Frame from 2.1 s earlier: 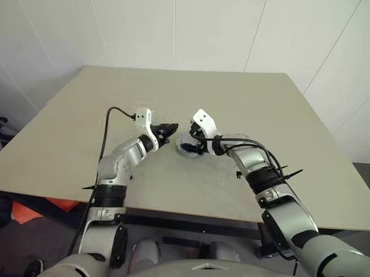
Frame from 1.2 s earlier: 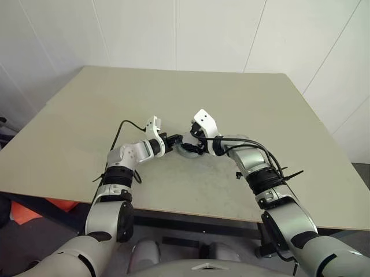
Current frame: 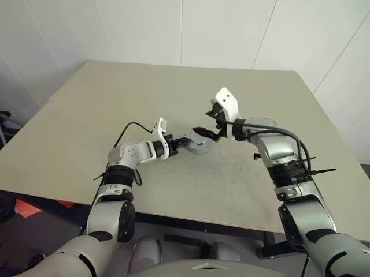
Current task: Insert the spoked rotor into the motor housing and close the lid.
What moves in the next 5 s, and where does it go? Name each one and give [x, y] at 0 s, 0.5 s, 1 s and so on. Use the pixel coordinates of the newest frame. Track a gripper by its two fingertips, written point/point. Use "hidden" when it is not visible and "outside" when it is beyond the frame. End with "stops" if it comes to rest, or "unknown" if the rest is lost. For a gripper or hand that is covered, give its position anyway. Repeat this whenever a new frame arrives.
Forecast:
grey round motor housing with lid: [199, 141] [199, 140] [199, 140] [196, 139] [193, 137] [189, 135] [180, 118] [172, 103] [167, 106] [162, 114] [160, 118]
left gripper: [190, 139]/[188, 142] [191, 139]/[190, 142] [191, 140]/[189, 142] [188, 139]/[186, 141] [184, 139]/[182, 141] [175, 133]/[174, 136] [160, 132]/[158, 135] [152, 126]/[151, 133] [155, 111]/[157, 126] [160, 106]/[162, 123] [162, 105]/[163, 121]
right gripper: [192, 129]/[206, 113] [211, 133]/[216, 132] [205, 135]/[212, 143] [198, 134]/[206, 143] [193, 133]/[199, 143] [190, 131]/[195, 141] [183, 113]/[186, 125] [176, 98]/[179, 111] [171, 101]/[175, 114] [166, 109]/[170, 121] [165, 114]/[169, 125]

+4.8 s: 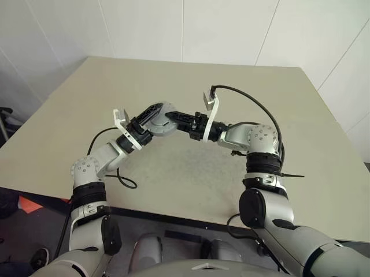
grey round motor housing with lid: [161, 119] [160, 118] [159, 121] [115, 131] [110, 133] [108, 133] hidden hidden [106, 134] stops
left gripper: [162, 103]/[163, 121] [162, 108]/[162, 121] [160, 112]/[160, 125] [116, 122]/[118, 133] [109, 118]/[111, 132] [70, 100]/[70, 113] [105, 97]/[115, 109] [140, 94]/[160, 105] [155, 121]/[172, 132] [155, 119]/[172, 130] [152, 117]/[170, 128]
right gripper: [165, 114]/[169, 125] [164, 113]/[168, 124] [172, 106]/[182, 114] [173, 109]/[181, 114] [172, 109]/[180, 114] [174, 111]/[182, 116] [194, 98]/[208, 93] [214, 85]/[234, 70] [217, 119]/[232, 107] stops

